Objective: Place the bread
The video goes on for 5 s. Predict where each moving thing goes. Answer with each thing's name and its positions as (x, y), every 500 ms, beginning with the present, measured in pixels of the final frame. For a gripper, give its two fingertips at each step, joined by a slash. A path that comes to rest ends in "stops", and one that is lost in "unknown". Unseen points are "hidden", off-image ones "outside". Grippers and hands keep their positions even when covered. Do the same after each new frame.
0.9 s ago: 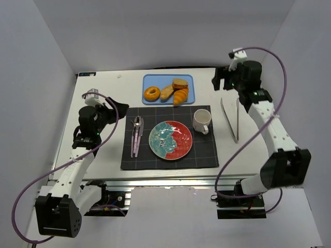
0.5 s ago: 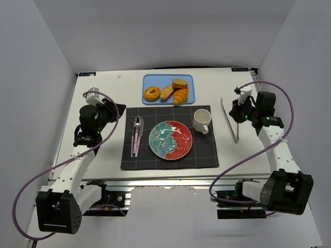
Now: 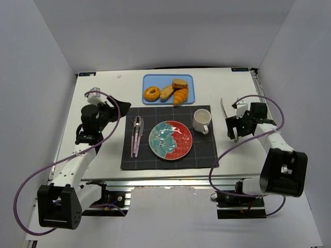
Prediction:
metal tongs: (232, 120) (233, 118) (229, 101) (201, 86) (189, 91) (183, 96) (181, 96) (181, 96) (180, 96) (179, 97) (184, 110)
oblong bread roll: (167, 92) (167, 92) (167, 92) (167, 92) (167, 92) (167, 92) (167, 92) (167, 92) (166, 93) (166, 93) (165, 107)
robot's right gripper: (229, 135)/(243, 130) (228, 126)/(241, 124) (231, 121)/(232, 121) (212, 86)/(217, 82) (192, 96)/(194, 90) (185, 101)/(185, 94) (184, 99)/(184, 92) (183, 97)/(183, 90) (184, 99)/(183, 91) (183, 97)/(183, 94) (184, 96)/(184, 92)

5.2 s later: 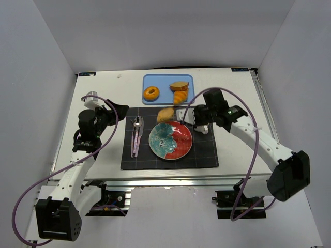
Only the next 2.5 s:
metal tongs: (186, 117) (190, 137) (199, 129) (222, 118) (239, 126) (237, 129)
oblong bread roll: (165, 115) (168, 134) (170, 137) stops
robot's right gripper: (191, 119)/(190, 115) (195, 140)/(194, 132) (196, 137)/(195, 132) (237, 111)/(239, 111) (230, 130)/(245, 131) unknown

